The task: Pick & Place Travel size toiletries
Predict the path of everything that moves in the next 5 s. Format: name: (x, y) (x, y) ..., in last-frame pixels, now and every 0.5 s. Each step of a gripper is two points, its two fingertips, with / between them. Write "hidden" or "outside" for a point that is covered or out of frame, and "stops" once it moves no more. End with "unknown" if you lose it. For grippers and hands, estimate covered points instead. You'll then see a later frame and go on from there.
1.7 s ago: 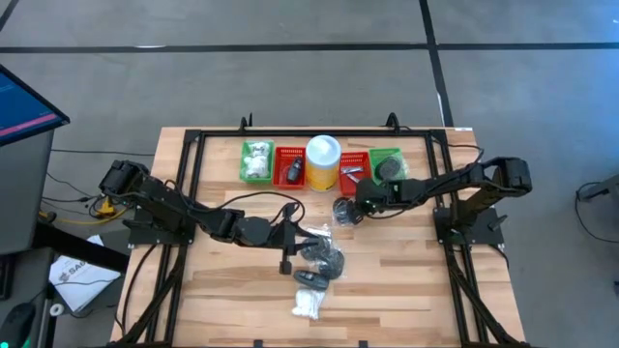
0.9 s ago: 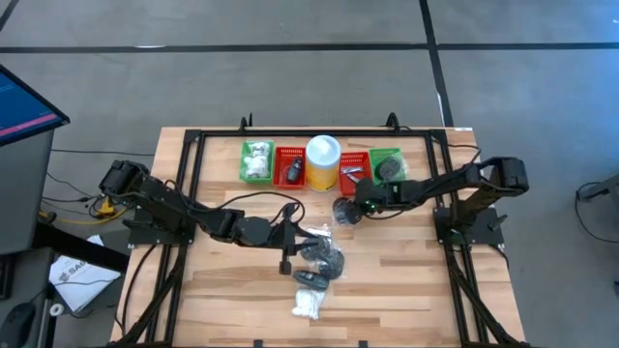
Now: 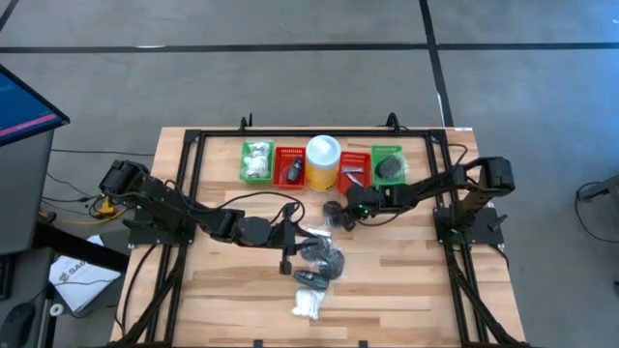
black round puff in plastic wrap: (334, 211) (345, 204) (357, 198) (369, 187) (381, 176) (394, 165) (391, 165) stops
robot's right gripper: (345, 210)/(345, 210) (347, 207)/(347, 207) (365, 196)/(365, 196) (386, 181)/(386, 181) (398, 166)/(398, 166) (402, 161)/(402, 161) (399, 161)/(399, 161) (398, 161)/(400, 160) (385, 173)/(391, 168) (367, 198)/(370, 193) (349, 225)/(351, 219)

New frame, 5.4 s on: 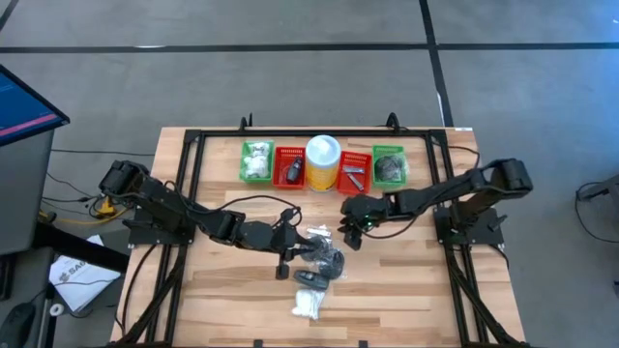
black round puff in plastic wrap: (313, 249) (312, 249) (309, 253) (309, 254) (307, 254) (308, 251) (309, 247) (330, 221) (352, 202) (371, 182) (381, 170)
robot's right gripper: (338, 229)/(340, 223) (328, 236)/(329, 230) (322, 238)/(323, 234) (321, 234)/(322, 230) (318, 238)/(320, 231) (318, 236)/(318, 235) (319, 231)/(319, 231) (339, 215)/(339, 215) (358, 200)/(358, 200) (379, 179)/(379, 179) (393, 162)/(393, 162)

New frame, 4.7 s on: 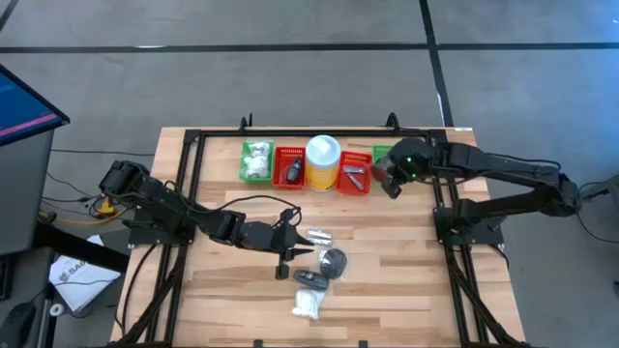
black round puff in plastic wrap: (379, 172) (382, 169) (385, 166) (387, 167) (387, 168) (389, 168) (390, 167) hidden (391, 167) stops
robot's right gripper: (386, 171)/(386, 171) (396, 157)/(396, 157) (397, 158)/(397, 158) (395, 158)/(396, 158) (396, 162)/(401, 157) (398, 157)/(405, 151) (390, 173)/(395, 167) (374, 197)/(377, 190) (365, 224)/(366, 216) (351, 240)/(351, 232) (336, 241)/(336, 234)

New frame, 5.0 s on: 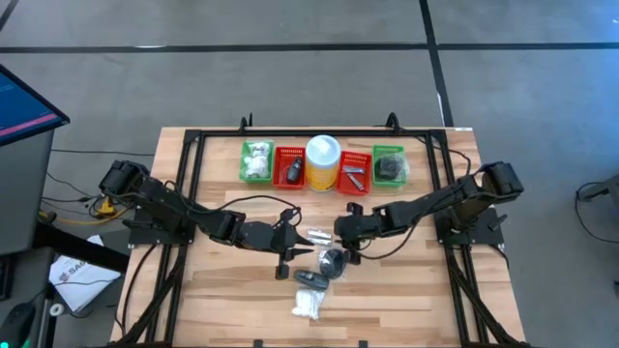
silver nail clipper: (319, 234) (319, 234) (319, 234) (320, 232) (320, 233) (322, 230) (331, 213) (343, 192) (349, 179) stops
robot's right gripper: (336, 241)/(336, 234) (330, 237)/(331, 230) (321, 238)/(322, 231) (322, 236)/(323, 229) (322, 235)/(323, 229) (326, 232)/(327, 229) (335, 216)/(336, 213) (347, 199)/(349, 197) (356, 179)/(358, 177) (358, 170)/(361, 167) (355, 170)/(359, 166)

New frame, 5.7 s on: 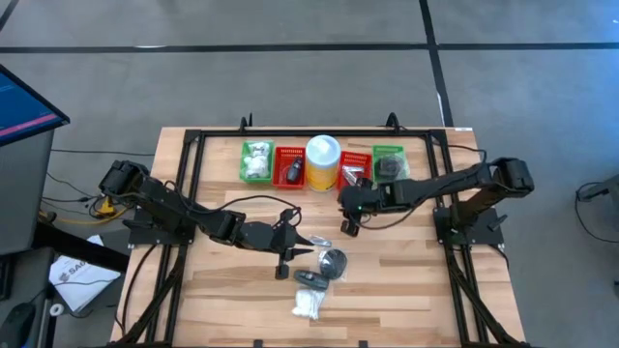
silver nail clipper: (320, 241) (320, 241) (320, 241) (320, 241) (320, 241) (319, 242) (320, 241) (325, 231) (336, 209) (345, 189) (350, 176)
robot's right gripper: (339, 208)/(341, 203) (330, 237)/(331, 231) (325, 242)/(327, 237) (324, 245)/(325, 240) (324, 247)/(325, 242) (324, 246)/(325, 243) (325, 246)/(325, 243) (330, 234)/(331, 232) (342, 214)/(343, 211) (352, 194)/(354, 192) (358, 178)/(360, 175)

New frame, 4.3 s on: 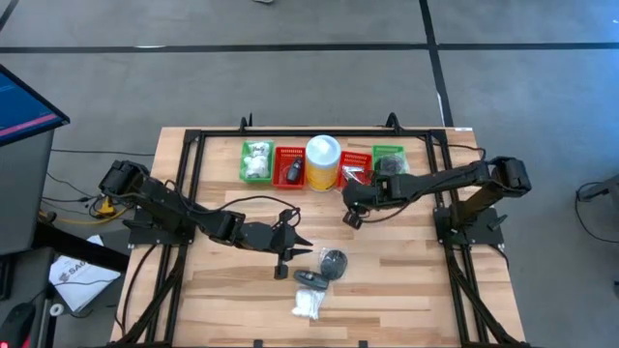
silver nail clipper: (343, 193) (349, 179) stops
robot's right gripper: (350, 200)/(351, 198) (356, 182)/(358, 180) (360, 173)/(362, 171) (359, 175)/(363, 169) (350, 200)/(354, 192) (338, 224)/(340, 217) (331, 243)/(332, 235) (327, 251)/(327, 243) (322, 254)/(322, 246) (320, 256)/(320, 248) (324, 251)/(324, 250)

